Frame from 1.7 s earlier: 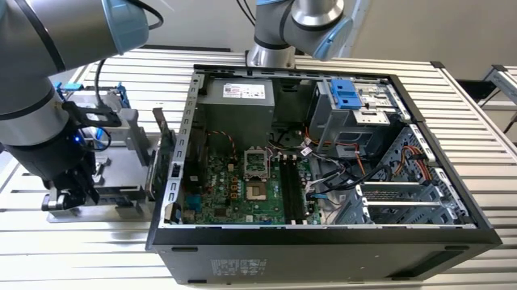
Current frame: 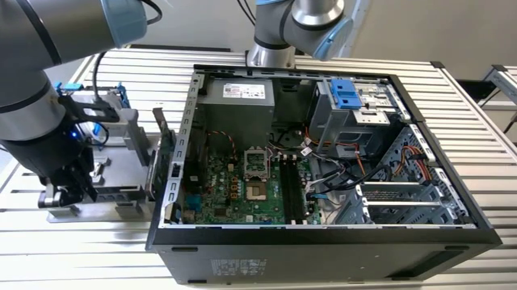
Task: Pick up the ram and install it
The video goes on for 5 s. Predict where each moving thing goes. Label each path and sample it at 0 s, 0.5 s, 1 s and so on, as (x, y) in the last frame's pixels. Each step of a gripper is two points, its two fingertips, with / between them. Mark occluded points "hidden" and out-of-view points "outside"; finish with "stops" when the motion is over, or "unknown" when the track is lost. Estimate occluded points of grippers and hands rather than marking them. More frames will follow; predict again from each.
RAM stick: (90, 198) (89, 197) (88, 196) (86, 195) (86, 194) (85, 194) (85, 193) (84, 193) (83, 191) stops
gripper: (90, 199)/(90, 199) (89, 199)/(89, 199) (88, 198)/(88, 198) (88, 197)/(88, 197) (87, 196)/(87, 196) (87, 195)/(87, 195) (86, 194)/(86, 194) (86, 194)/(86, 194) (85, 193)/(85, 193) (83, 188)/(83, 188) (83, 188)/(83, 188)

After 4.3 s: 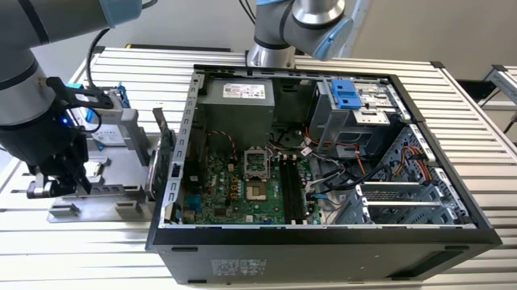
gripper: (85, 193)/(85, 193) (83, 188)/(83, 188) (83, 188)/(83, 188) (83, 187)/(83, 187) (82, 187)/(82, 187) (82, 186)/(82, 186) (81, 185)/(81, 185) stops

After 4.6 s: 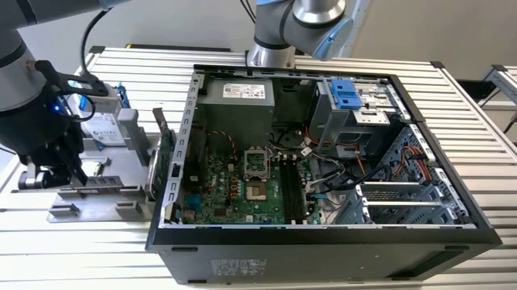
RAM stick: (78, 183) (77, 182) (77, 181) (76, 181) (75, 180) (74, 178) (73, 177) (72, 176) (71, 174) stops
gripper: (80, 183)/(80, 183) (79, 183)/(79, 183) (79, 182)/(79, 182) (78, 181)/(78, 181) (78, 180)/(78, 180) (77, 178)/(77, 178) (76, 177)/(76, 177) (74, 175)/(74, 175) (73, 174)/(73, 174) stops

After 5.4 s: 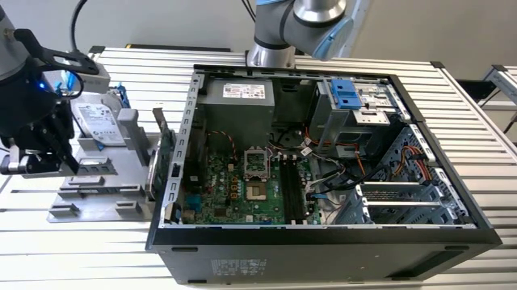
RAM stick: (68, 171) (67, 169) (66, 168) (65, 167) (64, 166) (63, 165) (62, 163) (60, 162) stops
gripper: (71, 171)/(71, 171) (70, 170)/(70, 170) (69, 168)/(69, 168) (68, 167)/(68, 167) (67, 166)/(67, 166) (66, 164)/(66, 164) (65, 163)/(65, 163) (64, 162)/(64, 162) stops

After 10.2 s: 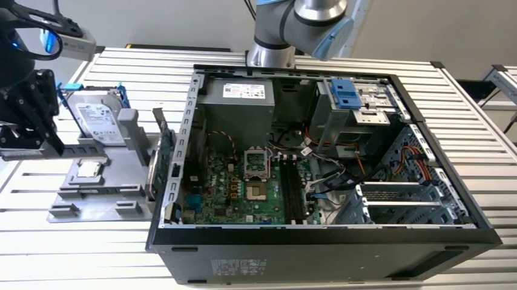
RAM stick: (52, 152) (51, 151) (50, 149) (49, 148) (47, 146) (46, 145) (45, 144) (43, 143) (42, 141) (41, 140) (39, 137)
gripper: (56, 152)/(56, 152) (55, 151)/(55, 151) (54, 149)/(54, 149) (52, 147)/(52, 147) (51, 146)/(51, 146) (50, 144)/(50, 144) (49, 143)/(49, 143) (49, 142)/(49, 142) (48, 141)/(48, 141) (46, 139)/(46, 139) (44, 136)/(44, 136)

